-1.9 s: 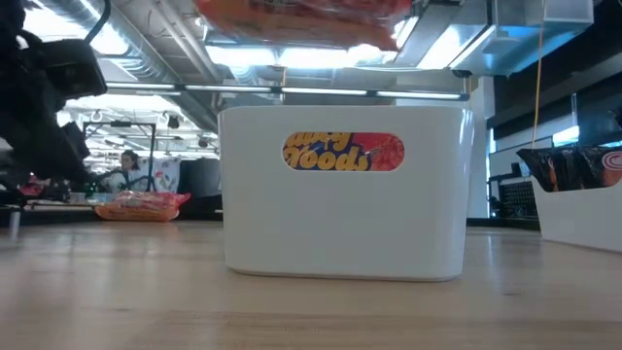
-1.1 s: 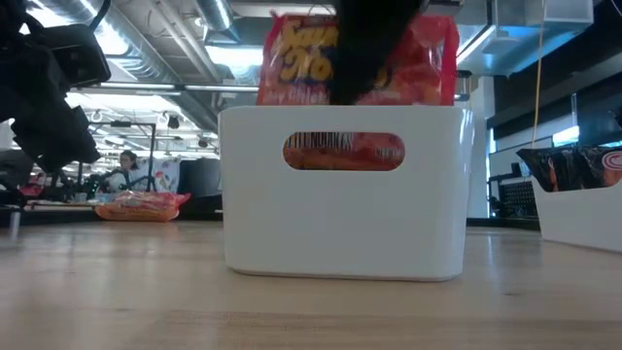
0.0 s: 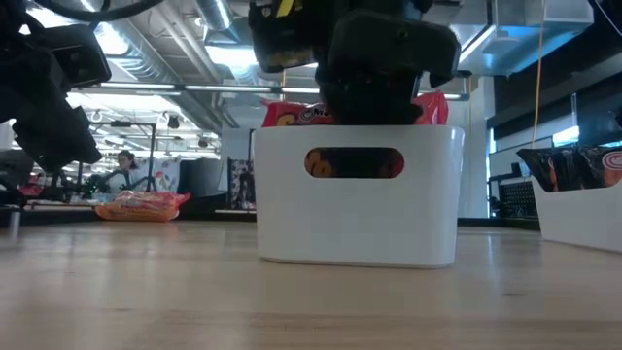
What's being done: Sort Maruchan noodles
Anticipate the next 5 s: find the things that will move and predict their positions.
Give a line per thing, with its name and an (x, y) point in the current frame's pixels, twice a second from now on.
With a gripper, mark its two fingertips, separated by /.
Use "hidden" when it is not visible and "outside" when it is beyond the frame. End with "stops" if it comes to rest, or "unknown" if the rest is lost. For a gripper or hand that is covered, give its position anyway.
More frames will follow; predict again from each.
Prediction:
red Saucy Noods packet: (142, 206) (142, 206) (142, 206) (142, 206) (142, 206) (142, 206) (142, 206) (142, 206) (142, 206) (165, 208) (173, 213)
left gripper: (98, 160)/(51, 171) (99, 160)/(51, 171) (99, 160)/(51, 171) (99, 160)/(51, 171) (101, 160)/(52, 172) (152, 151)/(84, 157) (197, 145)/(137, 139) (174, 172)/(144, 168) (155, 201)/(145, 198) (176, 202)/(168, 199) (182, 199)/(175, 196)
right gripper: (356, 191)/(367, 181) (356, 187)/(366, 178) (356, 183)/(365, 176) (360, 154)/(366, 151) (366, 94)/(361, 86) (390, 73)/(398, 69) (383, 113)/(394, 114) (377, 111)/(388, 115) (386, 117)/(398, 121) (386, 117)/(398, 121) (391, 115)/(403, 120)

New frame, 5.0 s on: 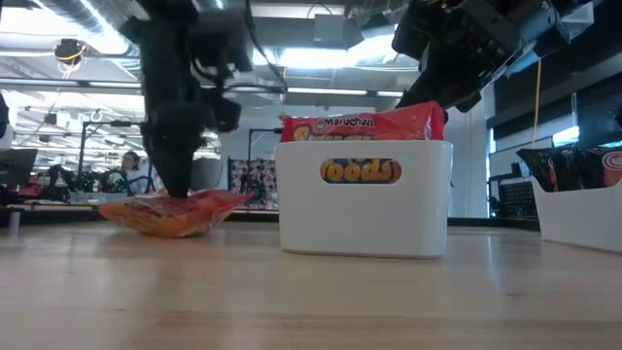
white plastic bin: (363, 198) (370, 198) (376, 197) stops
red Saucy Noods packet: (173, 213) (159, 213) (146, 213) (147, 203) (150, 198) (155, 200) (159, 203) (160, 206) (160, 207) (179, 176) (229, 93)
left gripper: (182, 199)/(175, 196) (151, 195)/(144, 193) (120, 191)/(114, 190) (114, 206)/(114, 201) (113, 213)/(117, 207) (120, 209)/(124, 204) (126, 204)/(130, 200) (128, 204)/(132, 200) (129, 205)/(133, 201) (137, 183)/(132, 187) (155, 129)/(125, 152)
right gripper: (391, 115)/(403, 120) (355, 70)/(396, 88) (319, 24)/(389, 57) (242, 60)/(282, 96) (187, 94)/(226, 132) (163, 128)/(247, 164) (140, 162)/(267, 195) (134, 178)/(265, 207) (131, 194)/(263, 218) (135, 202)/(262, 225) outside

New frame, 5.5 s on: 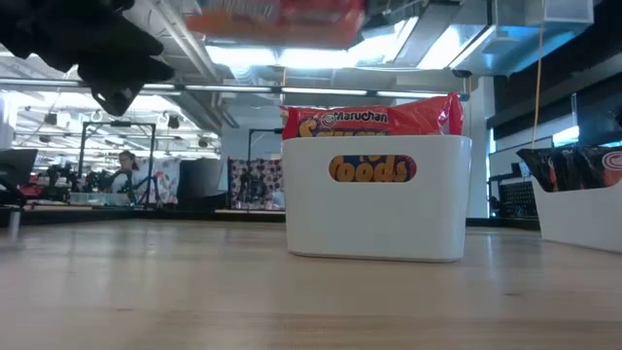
white plastic bin: (376, 197) (376, 198) (376, 198) (376, 198) (377, 199) (379, 199) (383, 199) (394, 198) stops
red Saucy Noods packet: (279, 10) (344, 15) (379, 72) (380, 91) (373, 119) (374, 148) (378, 152) (387, 137) (388, 137) (390, 141) (391, 147)
left gripper: (173, 74)/(119, 117) (210, 60)/(149, 102) (231, 77)/(161, 110) (236, 84)/(170, 115) (236, 85)/(170, 116) (236, 87)/(170, 117) (236, 87)/(170, 117) (236, 87)/(170, 117) (235, 87)/(170, 117) (235, 89)/(170, 118) (234, 93)/(169, 119)
right gripper: outside outside (385, 88)/(409, 85) (387, 102)/(410, 99) (382, 128)/(404, 123) (384, 153)/(405, 146) (389, 146)/(400, 135) (393, 119)/(382, 95) (356, 73)/(365, 62) (343, 63)/(363, 61) (349, 76)/(372, 81)

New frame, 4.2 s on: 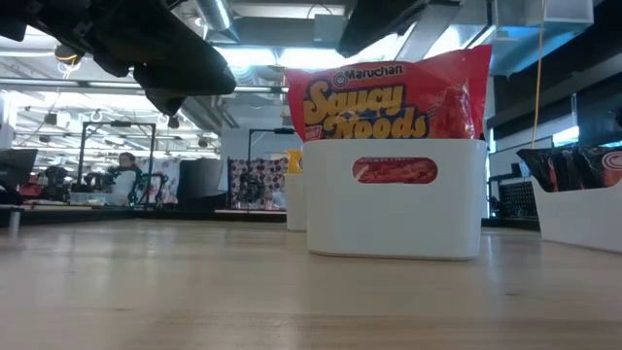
white plastic bin: (395, 198) (395, 198) (397, 199) (399, 199) (399, 199) (405, 199) stops
red Saucy Noods packet: (389, 138) (390, 143) (395, 152) (398, 163) (398, 163) (404, 169) (413, 178) (407, 173) stops
left gripper: (235, 87)/(170, 118) (235, 91)/(170, 118) (234, 93)/(169, 119) (234, 93)/(169, 119) (234, 93)/(169, 119) (235, 93)/(168, 120) (235, 93)/(167, 121) (234, 76)/(170, 109) (240, 30)/(183, 72) (230, 38)/(186, 74) (202, 50)/(161, 91)
right gripper: (340, 54)/(358, 49) (346, 68)/(367, 69) (351, 85)/(375, 91) (350, 101)/(375, 107) (339, 86)/(370, 92) (359, 97)/(402, 107) (387, 116)/(442, 131) (381, 72)/(457, 102) (396, 39)/(460, 77) (408, 49)/(465, 79) (446, 52)/(499, 88)

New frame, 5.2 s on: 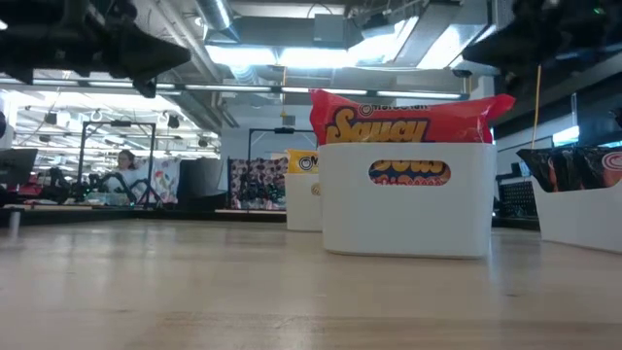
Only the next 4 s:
left gripper: (191, 55)/(151, 97) (186, 68)/(143, 107) (181, 80)/(135, 116) (178, 90)/(129, 123) stops
right gripper: (462, 53)/(513, 92) (471, 65)/(518, 107) (481, 76)/(524, 122) (489, 86)/(528, 133) stops

